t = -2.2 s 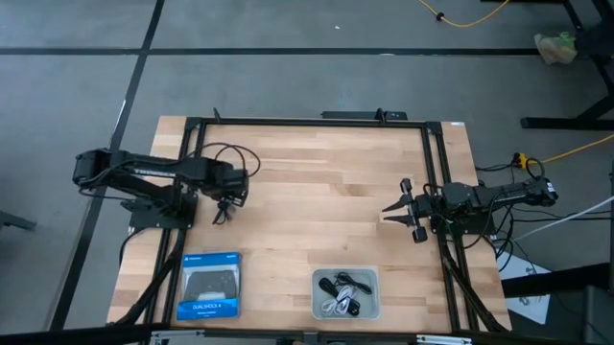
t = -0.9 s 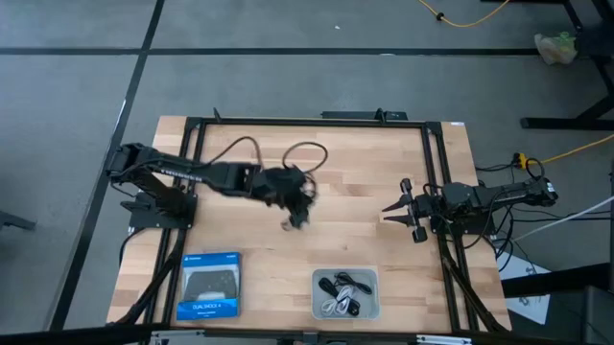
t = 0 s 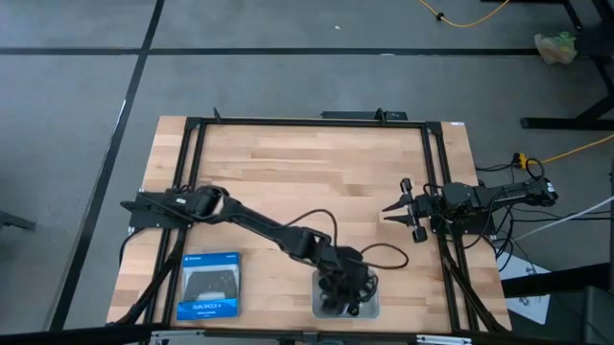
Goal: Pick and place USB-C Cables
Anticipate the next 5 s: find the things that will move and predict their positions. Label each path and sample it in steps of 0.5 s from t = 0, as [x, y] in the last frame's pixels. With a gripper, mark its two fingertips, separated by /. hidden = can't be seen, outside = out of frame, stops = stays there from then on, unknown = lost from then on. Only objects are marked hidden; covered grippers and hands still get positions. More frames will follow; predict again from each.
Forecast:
robot's left gripper: [361, 303]/[361, 303] [357, 299]/[355, 304] [350, 289]/[349, 293] [328, 274]/[326, 279] [287, 255]/[284, 259] [265, 236]/[262, 240] [243, 229]/[240, 233] [229, 223]/[226, 228] [231, 221]/[228, 226] [238, 218]/[236, 223] [244, 204]/[243, 209]

